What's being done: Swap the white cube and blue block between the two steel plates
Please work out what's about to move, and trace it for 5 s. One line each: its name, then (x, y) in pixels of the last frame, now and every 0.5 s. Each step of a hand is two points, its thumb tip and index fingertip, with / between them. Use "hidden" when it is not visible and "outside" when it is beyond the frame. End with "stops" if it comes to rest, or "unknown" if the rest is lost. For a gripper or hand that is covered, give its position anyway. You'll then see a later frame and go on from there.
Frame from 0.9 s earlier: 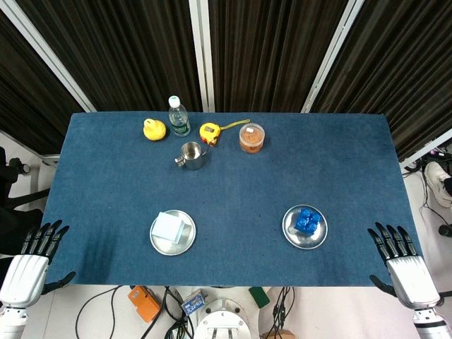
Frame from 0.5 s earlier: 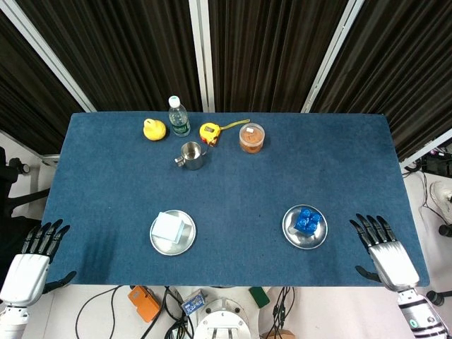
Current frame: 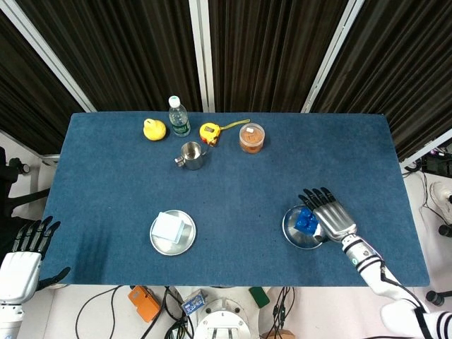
blue toy block: (307, 221) (317, 221) (295, 207) (243, 198) (232, 196) stops
white cube: (168, 227) (168, 227) (168, 227) (168, 227) (168, 227) (168, 227) (171, 227) (206, 229) (245, 236) (255, 238) (255, 238)
left robot hand: (70, 268)/(60, 222) (71, 268)/(61, 222) (70, 267)/(59, 221) (69, 266)/(59, 220) (102, 271)/(108, 227) (149, 259)/(166, 217) (168, 243)/(181, 213) (197, 245)/(215, 214) (239, 249)/(256, 219) (250, 241)/(268, 198) (234, 206)/(240, 160)
right robot hand: (315, 237)/(299, 196) (310, 232)/(304, 209) (288, 218)/(283, 194) (242, 211)/(225, 176) (281, 222)/(263, 184) (355, 262)/(347, 220) (372, 269)/(369, 226) (374, 267)/(372, 224) (381, 262)/(380, 218) (385, 260)/(386, 215) (385, 261)/(388, 216)

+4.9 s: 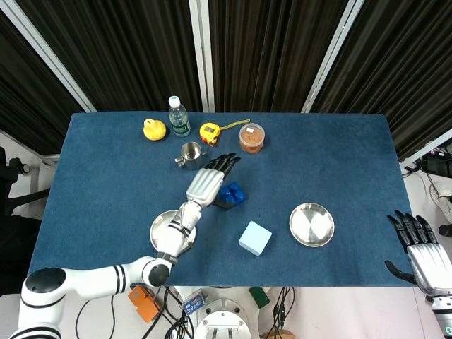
blue toy block: (232, 196) (232, 196) (235, 194) (194, 210) (176, 231) stops
white cube: (255, 238) (255, 238) (255, 238) (255, 238) (255, 238) (255, 238) (251, 239) (266, 229) (301, 217) (316, 222) (319, 222)
round steel plate: (311, 225) (311, 225) (311, 225) (311, 225) (311, 225) (311, 225) (311, 225) (311, 225) (315, 226) (321, 228) (322, 228)
left robot hand: (234, 204)/(240, 158) (234, 211)/(241, 169) (237, 209)/(241, 180) (194, 227)/(202, 194) (177, 249)/(184, 218) (152, 253)/(158, 212) (134, 254)/(138, 209) (126, 253)/(127, 207) (124, 252)/(124, 206) (123, 251)/(123, 205) (101, 254)/(95, 207)
right robot hand: (385, 261)/(387, 215) (387, 261)/(390, 216) (388, 261)/(391, 216) (383, 264)/(384, 220) (376, 266)/(376, 221) (311, 259)/(294, 221) (267, 256)/(244, 224) (269, 244)/(251, 216) (301, 233)/(289, 203) (323, 240)/(309, 205) (356, 250)/(349, 206)

